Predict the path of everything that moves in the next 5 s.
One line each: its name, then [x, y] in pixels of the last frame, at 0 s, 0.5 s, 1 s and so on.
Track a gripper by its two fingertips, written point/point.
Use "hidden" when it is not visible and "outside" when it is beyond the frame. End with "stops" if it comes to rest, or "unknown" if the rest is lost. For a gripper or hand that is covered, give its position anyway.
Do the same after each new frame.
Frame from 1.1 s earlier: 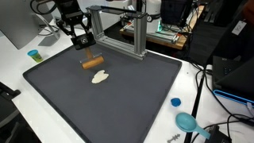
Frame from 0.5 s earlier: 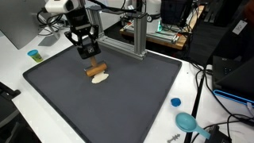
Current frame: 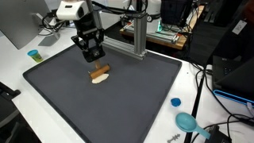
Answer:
wooden roller with black grip block: [97, 63] [100, 65] [101, 66] [100, 66] [100, 65] [99, 65] [99, 64] [96, 59] [89, 46] [82, 32] [81, 21]
gripper: [90, 54]/[98, 51] [94, 57]/[102, 53] [96, 58]/[104, 54] [101, 61]/[109, 57] [94, 56]/[102, 52] [94, 57]/[102, 53] [94, 56]/[102, 54] [93, 55]/[101, 53] [90, 54]/[98, 52] [72, 31]/[80, 31] outside

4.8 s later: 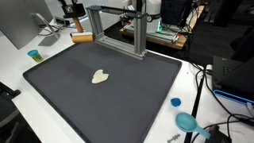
wooden roller with black grip block: [78, 24] [85, 17] [94, 8] [103, 4] [105, 4] [110, 7] [117, 11] [123, 13] [126, 16] [127, 19] [126, 19]
gripper: [67, 10]/[76, 9] outside outside outside outside outside outside outside [120, 3]/[126, 3] [120, 5]/[128, 6] outside

